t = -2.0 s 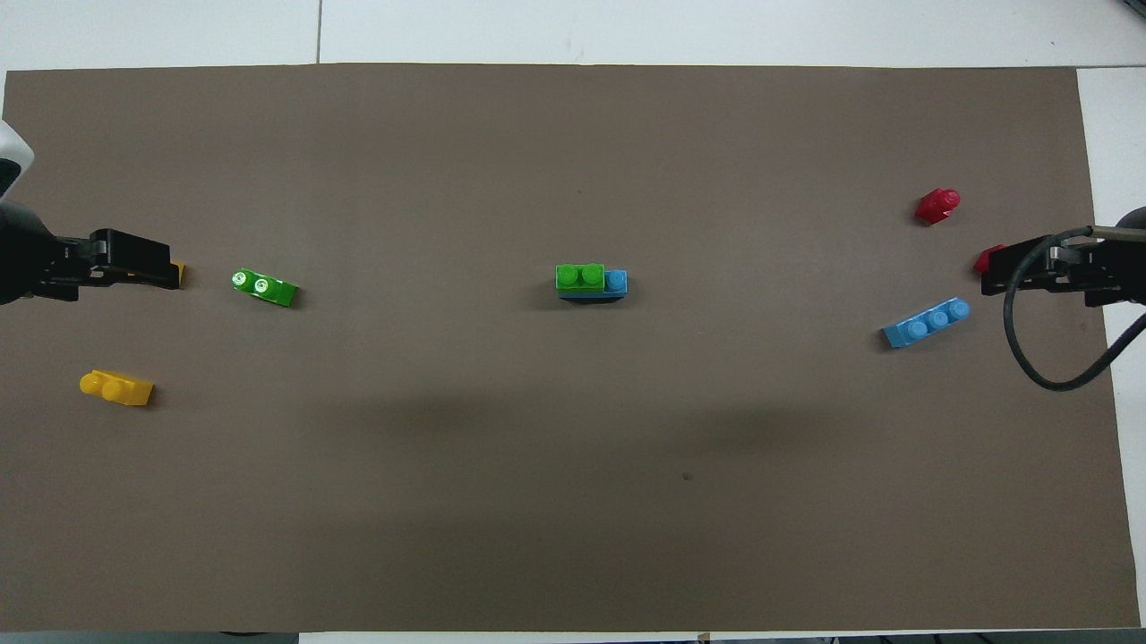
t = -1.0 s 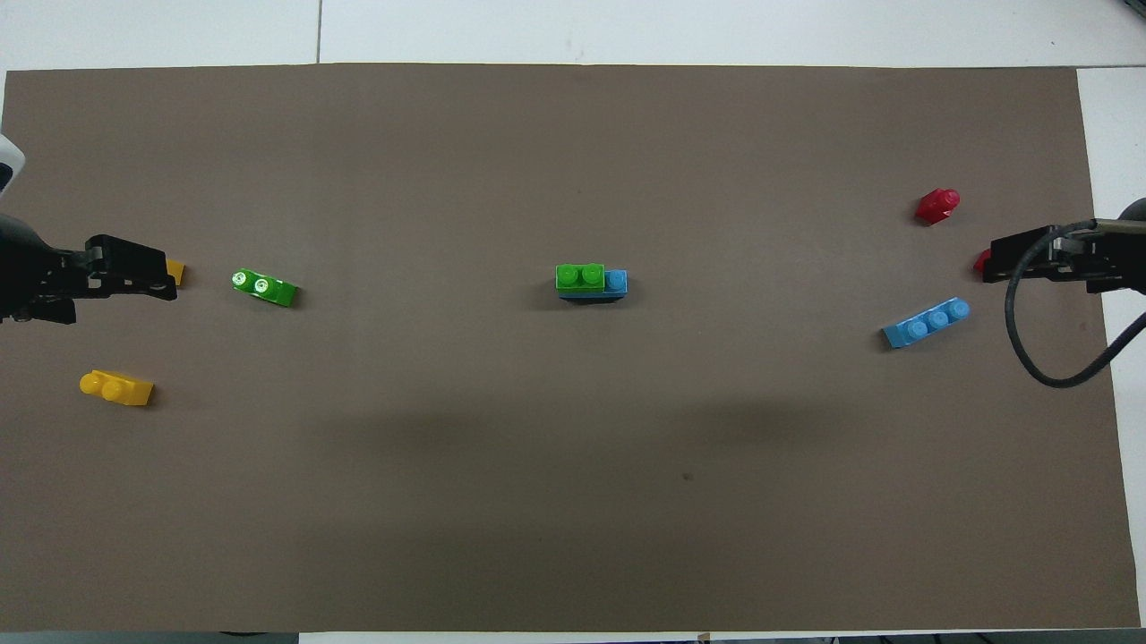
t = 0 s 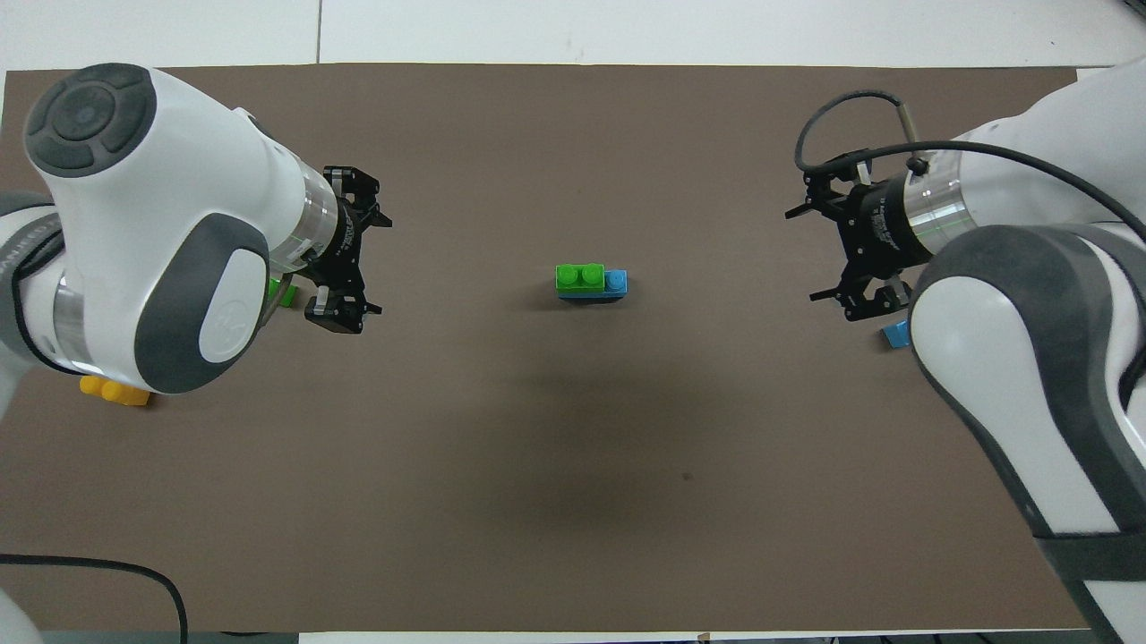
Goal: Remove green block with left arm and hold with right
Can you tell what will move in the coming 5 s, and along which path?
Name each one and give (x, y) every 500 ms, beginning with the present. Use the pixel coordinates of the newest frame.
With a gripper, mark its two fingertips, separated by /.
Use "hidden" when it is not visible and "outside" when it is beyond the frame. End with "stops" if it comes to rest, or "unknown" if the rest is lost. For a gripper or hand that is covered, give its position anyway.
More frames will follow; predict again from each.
robot's left gripper: (382, 225)/(372, 305) (447, 233)/(464, 307) (463, 236)/(484, 308) (484, 229)/(506, 296) (542, 226)/(563, 294) (550, 244)/(570, 308) (530, 244)/(548, 307) (540, 236)/(559, 299) (558, 244)/(575, 307) (560, 251)/(576, 313) (565, 264)/(572, 292)
robot's right gripper: (820, 291)/(796, 217) (693, 289)/(688, 220) (662, 291)/(660, 228) (635, 303)/(634, 243) (627, 308)/(628, 249) (617, 312)/(618, 255) (618, 312)/(620, 259) (616, 295)/(617, 273) stops

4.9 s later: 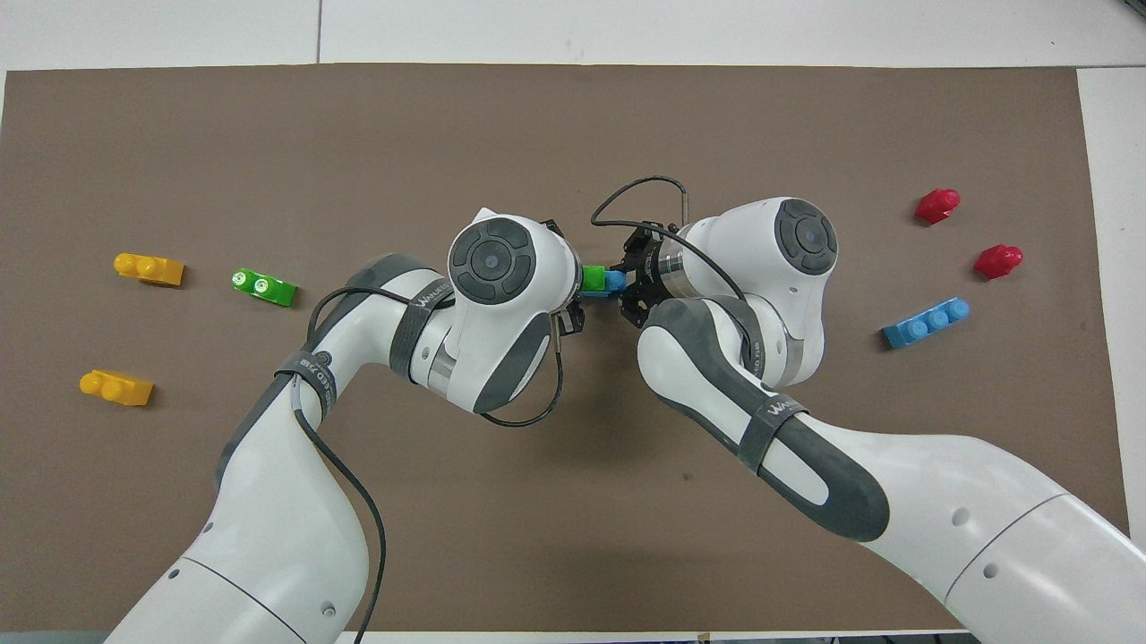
green block: (580, 277) (579, 276) (547, 255) (390, 304) (243, 364) (203, 389) (245, 386) (264, 381) stops
long blue block: (593, 284) (589, 284) (590, 284) (678, 265) (792, 255) (845, 265) (856, 267) stops
robot's left gripper: (565, 263)/(575, 298) (564, 266)/(570, 291) (530, 244)/(533, 270) (397, 296)/(391, 324) (227, 343)/(208, 366) (216, 368)/(191, 378) (263, 366)/(240, 370) (277, 366)/(254, 368) (280, 351)/(221, 357) (208, 334)/(129, 344) (153, 319)/(63, 329)
robot's right gripper: (615, 293)/(617, 271) (614, 294)/(615, 271) (614, 293)/(615, 271) (666, 260)/(665, 237) (832, 262)/(826, 239) (869, 272)/(864, 249) (887, 273)/(881, 250) (882, 274)/(877, 252) (883, 281)/(875, 242) (932, 259)/(917, 191) (1001, 220)/(945, 162)

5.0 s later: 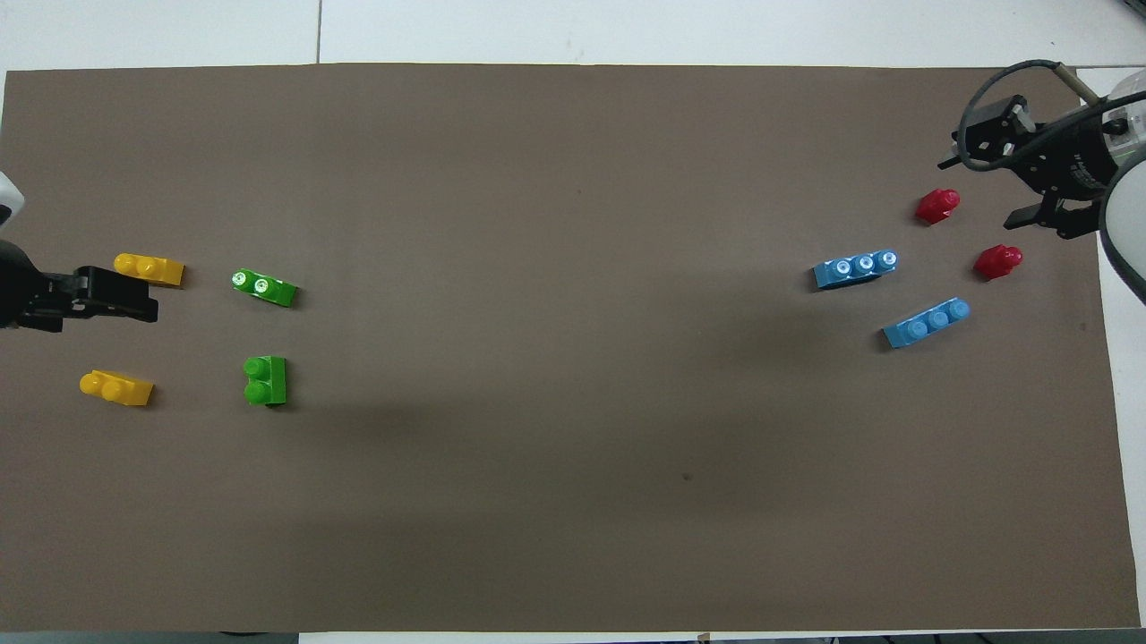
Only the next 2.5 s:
robot's left gripper: (149, 312)/(58, 322) (145, 263)/(54, 272) (149, 277)/(58, 286) (150, 278)/(58, 286) (146, 277)/(54, 286) (142, 278)/(49, 286)
robot's right gripper: (1007, 218)/(947, 162) (1074, 247)/(977, 236) (1021, 260)/(918, 259) (1040, 252)/(939, 248) (1070, 248)/(967, 244) (1095, 250)/(992, 244)

